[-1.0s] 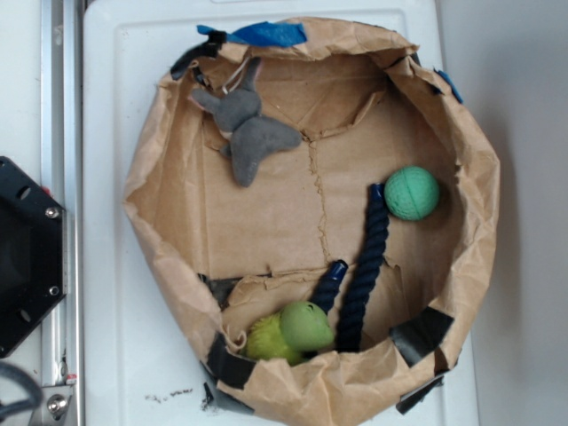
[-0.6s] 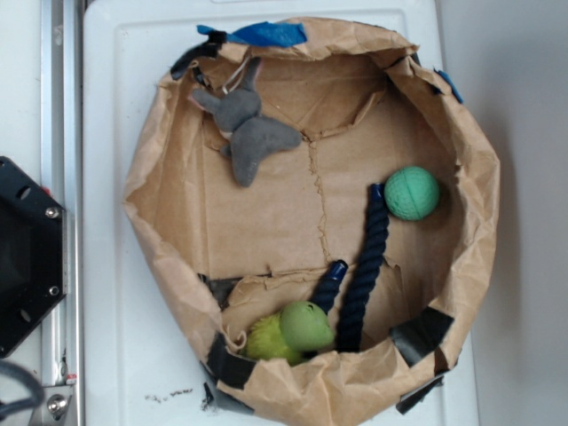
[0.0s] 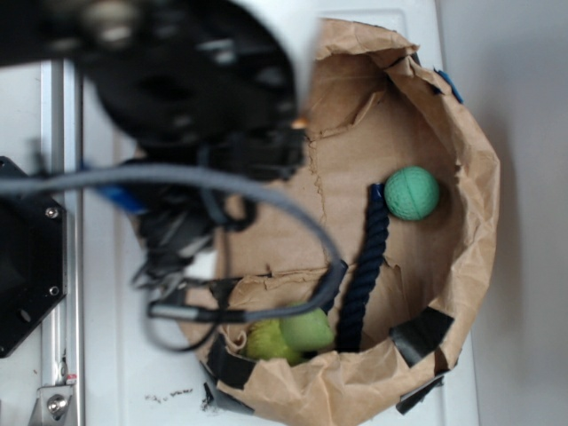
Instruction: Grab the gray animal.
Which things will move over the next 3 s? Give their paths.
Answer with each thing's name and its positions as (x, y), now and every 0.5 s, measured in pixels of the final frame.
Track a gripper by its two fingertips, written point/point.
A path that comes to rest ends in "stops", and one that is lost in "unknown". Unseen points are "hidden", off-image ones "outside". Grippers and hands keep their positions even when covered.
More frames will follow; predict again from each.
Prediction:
robot's right gripper: (230, 130)/(210, 245) (286, 114)/(258, 211) (295, 112)/(264, 205) (292, 98)/(257, 172) (263, 96)/(222, 162) (260, 115)/(231, 164) (271, 123)/(247, 170)

